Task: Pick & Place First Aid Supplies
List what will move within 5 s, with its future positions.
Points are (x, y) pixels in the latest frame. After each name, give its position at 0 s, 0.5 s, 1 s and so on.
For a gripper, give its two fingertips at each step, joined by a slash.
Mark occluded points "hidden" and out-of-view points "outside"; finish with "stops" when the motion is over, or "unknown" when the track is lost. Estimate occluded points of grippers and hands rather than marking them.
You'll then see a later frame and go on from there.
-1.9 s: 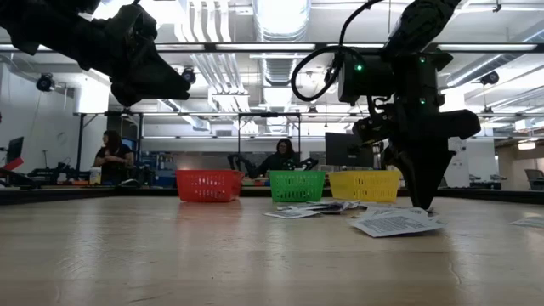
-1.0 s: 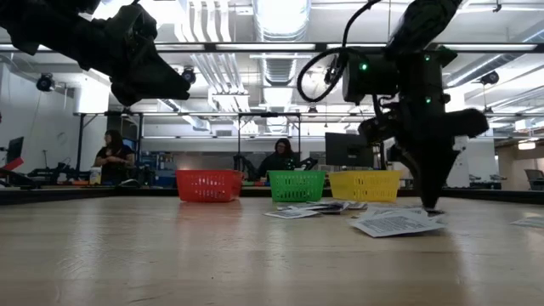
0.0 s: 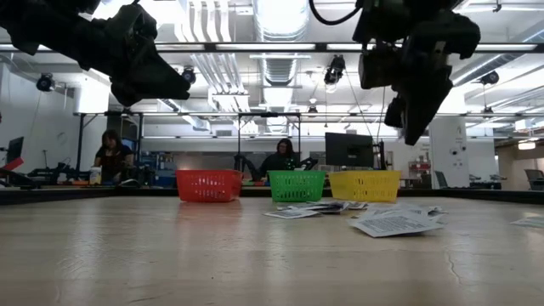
small white sachet: (425, 210) (425, 210) (425, 210) (425, 211) (423, 212) (422, 212) (420, 213) (374, 174) (333, 138) (295, 102) (289, 143)
robot's right gripper: (411, 141)/(410, 142) (438, 150)/(427, 159) (451, 195)/(432, 196) (441, 209)/(421, 208) (441, 218)/(422, 216) (430, 221)/(422, 219) (423, 217)/(423, 217) (386, 172)/(386, 172) (315, 122)/(315, 122) (285, 85)/(285, 85) (279, 140)/(279, 140)

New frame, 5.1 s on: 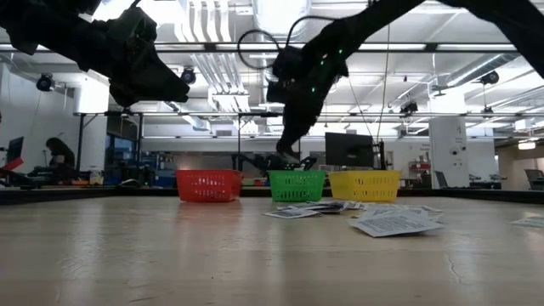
small white sachet: (290, 155) (290, 176) hidden hidden hidden hidden hidden hidden hidden hidden hidden
robot's left gripper: (185, 99)/(187, 93) (185, 99)/(187, 93) (185, 99)/(187, 93) (185, 99)/(187, 93) (184, 100)/(186, 94) (179, 109)/(181, 104) stops
robot's right gripper: (279, 151)/(279, 151) (284, 167)/(284, 167) (289, 172)/(289, 172) (286, 169)/(286, 169) (334, 116)/(333, 119) (403, 89)/(402, 92) (433, 106)/(433, 108) (433, 144)/(432, 145) (415, 133)/(412, 135) (417, 130)/(407, 136) (444, 183)/(420, 184)

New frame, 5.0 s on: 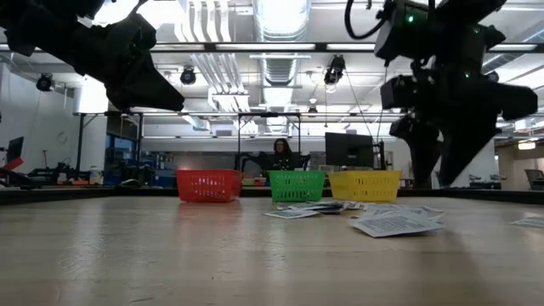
small white sachet: (424, 209) (422, 211) (427, 207) (432, 203) (415, 147) (367, 12) hidden (287, 122) (285, 167) hidden hidden
robot's right gripper: (444, 183)/(420, 184) (456, 224)/(430, 219) (449, 219)/(431, 215) (440, 219)/(434, 217) (447, 170)/(447, 170) (378, 18)/(378, 18) outside (293, 125)/(293, 125) (293, 166)/(293, 166) (299, 176)/(299, 176) (297, 173)/(297, 173)

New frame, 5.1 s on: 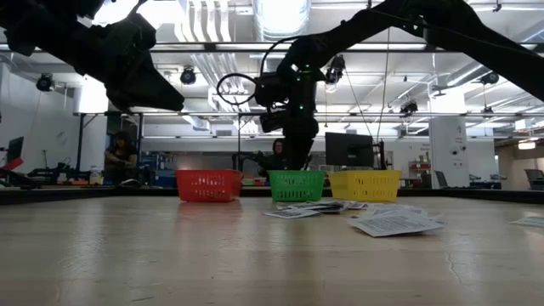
robot's right gripper: (297, 173)/(297, 173) (323, 113)/(320, 120) (359, 86)/(353, 96) (397, 129)/(389, 136) (410, 152)/(396, 156) (408, 165)/(390, 164) (413, 175)/(395, 174) (423, 205)/(396, 203) (418, 224)/(395, 223) (407, 223)/(397, 222) (375, 176)/(374, 176)

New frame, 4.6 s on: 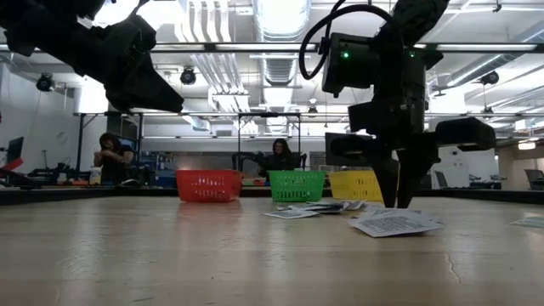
square printed sachet: (378, 207) (370, 207) (369, 207) (368, 206) (367, 202) (369, 205) (372, 208) (377, 208) (384, 199) (354, 151) (318, 89)
robot's right gripper: (406, 222)/(398, 221) (369, 161)/(368, 161) (382, 147)/(382, 147) (399, 178)/(379, 181) (406, 210)/(386, 211) (398, 186)/(378, 187) (393, 213)/(375, 212) (391, 212)/(379, 211) (389, 198)/(388, 198) (361, 135)/(361, 135) (299, 67)/(299, 67)

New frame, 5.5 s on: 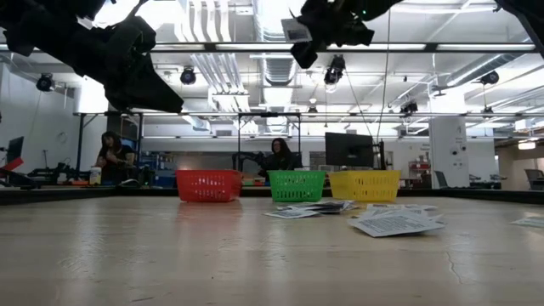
square printed sachet: (297, 31) (294, 112) (287, 151) (292, 164) (291, 165) hidden hidden hidden hidden hidden hidden
robot's right gripper: (297, 19)/(297, 19) (291, 101)/(291, 101) (283, 140)/(283, 140) (287, 156)/(287, 156) (287, 157)/(287, 157) (287, 157)/(288, 157) (286, 145)/(287, 147) (336, 116)/(335, 120) (397, 104)/(397, 104) (433, 144)/(431, 146) (408, 147)/(403, 158)

